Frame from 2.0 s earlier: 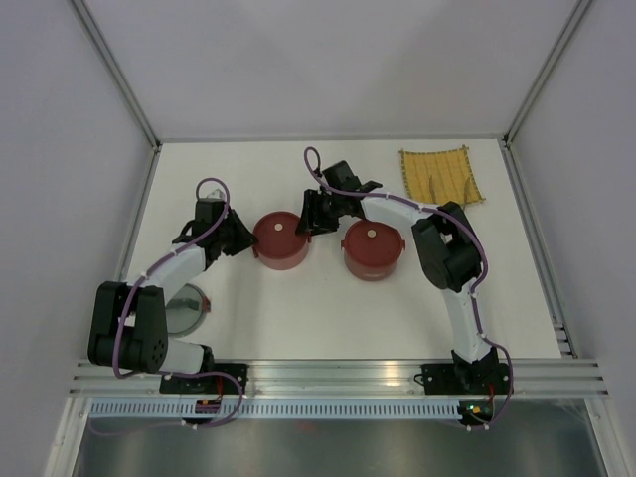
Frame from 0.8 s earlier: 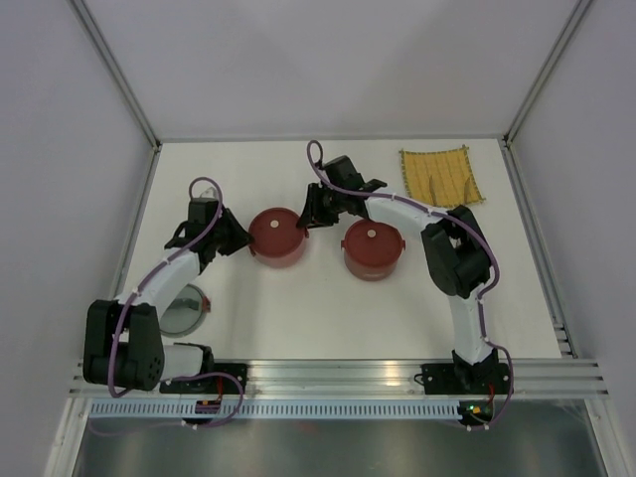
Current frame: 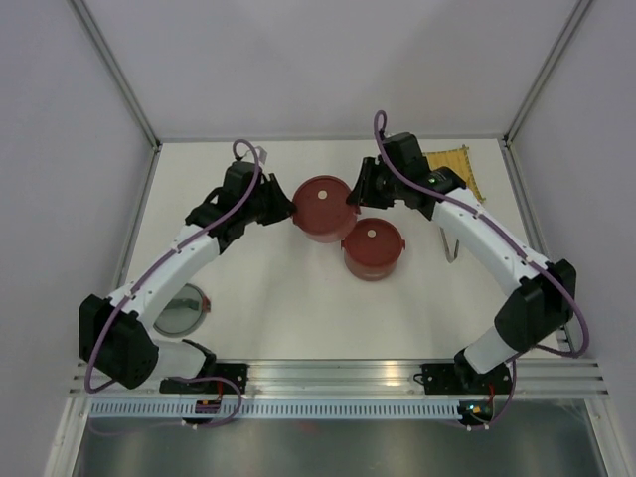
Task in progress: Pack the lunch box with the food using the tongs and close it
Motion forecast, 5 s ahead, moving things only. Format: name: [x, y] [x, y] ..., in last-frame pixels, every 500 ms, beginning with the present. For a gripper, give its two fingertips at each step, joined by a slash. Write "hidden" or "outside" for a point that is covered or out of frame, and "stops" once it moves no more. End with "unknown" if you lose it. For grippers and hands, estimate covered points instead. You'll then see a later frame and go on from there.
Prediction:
dark red lidded container: [325, 208] [366, 234] [372, 230] [379, 231] [381, 233] [377, 236] [375, 236] [375, 236] [375, 235] [379, 230] [381, 232]
robot's left gripper: [292, 209]/[296, 208] [334, 229]/[338, 229] [340, 223]/[344, 223] [349, 219]/[353, 219] [367, 221]/[369, 221] [364, 225]/[367, 225] [342, 210]/[357, 209] [337, 224]/[353, 221] [344, 229]/[352, 227] [347, 225]/[354, 224] [350, 228]/[356, 227]
robot's right gripper: [348, 201]/[355, 202] [390, 230]/[397, 232] [396, 227]/[403, 230] [406, 234]/[412, 236] [407, 232]/[411, 234] [405, 232]/[408, 234] [405, 232]/[409, 233] [405, 232]/[408, 233] [405, 231]/[408, 232] [409, 226]/[412, 227] [411, 228]/[414, 228]

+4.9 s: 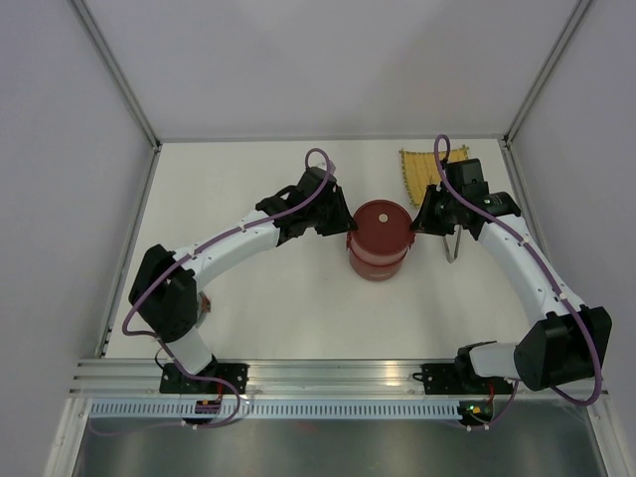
dark red lidded container: [381, 232] [381, 232] [388, 242] [386, 242] [380, 237] stops
robot's right gripper: [411, 228]/[414, 228] [412, 228]/[415, 228] [407, 224]/[407, 224] [411, 213]/[415, 214] [410, 225]/[421, 228] [407, 230]/[418, 234] [410, 229]/[421, 233] [408, 228]/[419, 232] stops

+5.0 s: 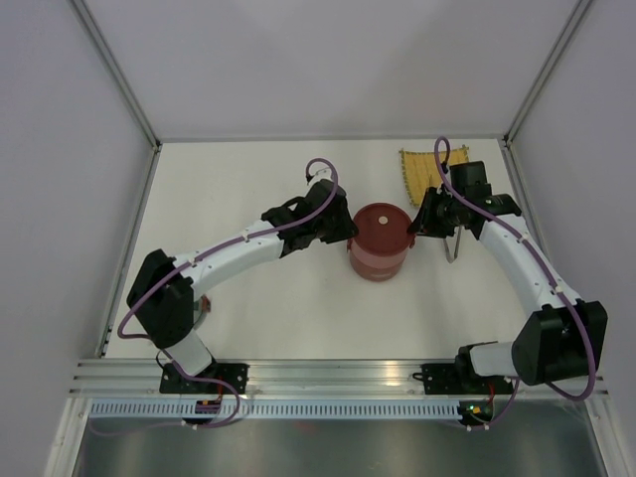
dark red lidded container: [381, 235] [380, 235] [380, 235] [379, 235] [379, 234] [378, 227] [376, 225] stops
dark red lidded container: [377, 250] [377, 250] [377, 250] [376, 250] [375, 249] [372, 244] [372, 241] stops
robot's left gripper: [349, 233]/[356, 231] [349, 235]/[357, 233] [349, 236]/[356, 235] [349, 238]/[356, 236] [349, 239]/[356, 237] [328, 232]/[345, 228] [318, 244]/[329, 241] [326, 235]/[337, 233] [328, 232]/[339, 231] [334, 231]/[344, 231] [326, 223]/[338, 223]
robot's right gripper: [409, 231]/[414, 232] [409, 228]/[414, 230] [408, 227]/[413, 228] [408, 225]/[412, 226] [406, 222]/[411, 223] [407, 215]/[411, 216] [406, 216]/[410, 216] [403, 221]/[410, 223] [399, 218]/[408, 219] [403, 214]/[403, 214] [399, 209]/[400, 209]

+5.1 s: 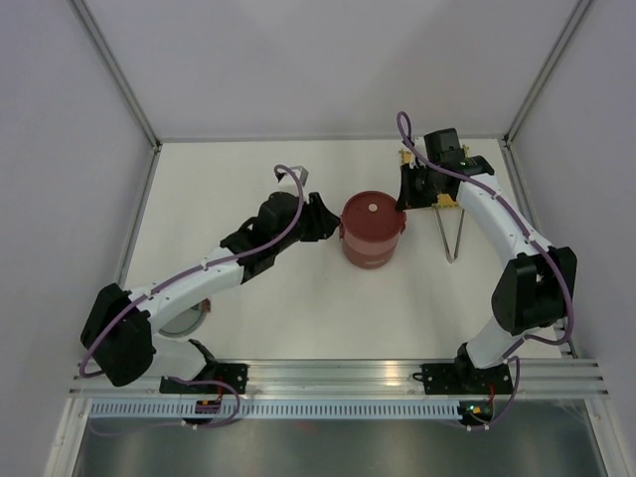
robot's left gripper: [326, 220]/[339, 219] [307, 210]/[315, 206] [328, 215]/[335, 211] [331, 213]/[339, 210] [340, 217]/[347, 215] [342, 224]/[349, 223] [334, 224]/[342, 222] [321, 220]/[331, 217] [331, 228]/[340, 227] [336, 225]/[346, 226] [329, 221]/[339, 221]
robot's right gripper: [397, 208]/[399, 208] [388, 200]/[403, 198] [373, 192]/[391, 187] [410, 203]/[433, 204] [398, 212]/[415, 215] [399, 208]/[411, 211] [401, 210]/[409, 212] [406, 216]/[411, 217] stops

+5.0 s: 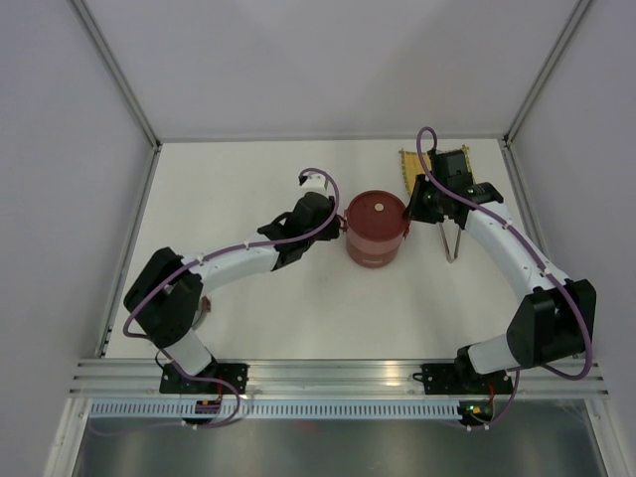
dark red lidded container: [377, 223] [377, 223] [377, 223] [377, 223] [376, 223] [376, 222] [375, 219] [374, 216] [372, 216] [365, 216] [356, 216]
dark red lidded container: [373, 237] [373, 237] [373, 237] [373, 238] [373, 238] [373, 237] [372, 234] [371, 232] [369, 232] [362, 231] [354, 231]
robot's left gripper: [329, 221]/[339, 221] [329, 231]/[336, 230] [333, 240]/[338, 239] [336, 221]/[340, 220] [332, 233]/[336, 232] [339, 239]/[342, 239] [342, 240]/[345, 240] [341, 240]/[343, 240] [341, 241]/[341, 241] [337, 240]/[337, 240] [317, 227]/[317, 227]
robot's right gripper: [405, 215]/[410, 217] [406, 215]/[410, 216] [406, 215]/[410, 216] [405, 215]/[409, 216] [405, 215]/[409, 215] [404, 214]/[408, 215] [402, 209]/[406, 210] [398, 205]/[402, 205] [397, 206]/[401, 206] [394, 207]/[398, 207] [380, 206]/[384, 206]

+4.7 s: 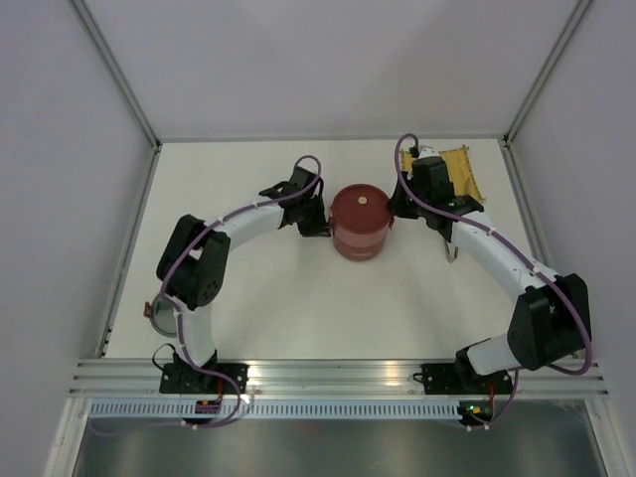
dark red lidded container: [361, 216] [354, 216] [351, 215] [352, 215] [352, 215] [347, 214] [342, 208] [337, 202] stops
dark red lidded container: [358, 231] [351, 231] [349, 231] [350, 231] [350, 231] [346, 229] [341, 224] [337, 218] stops
robot's left gripper: [330, 234]/[330, 234] [317, 223]/[317, 223] [318, 226]/[318, 226] [320, 223]/[320, 223] [318, 223]/[318, 223] [311, 232]/[311, 232] [276, 239]/[276, 239] [295, 234]/[295, 234] [307, 219]/[307, 219] [309, 218]/[309, 218] [309, 231]/[309, 231]
robot's right gripper: [388, 208]/[392, 208] [378, 206]/[382, 206] [378, 206]/[382, 206] [380, 207]/[384, 207] [380, 207]/[384, 207] [373, 200]/[376, 200] [361, 184]/[364, 182] [356, 179]/[358, 177] [358, 180]/[361, 179] [360, 182]/[363, 182] [358, 191]/[361, 191]

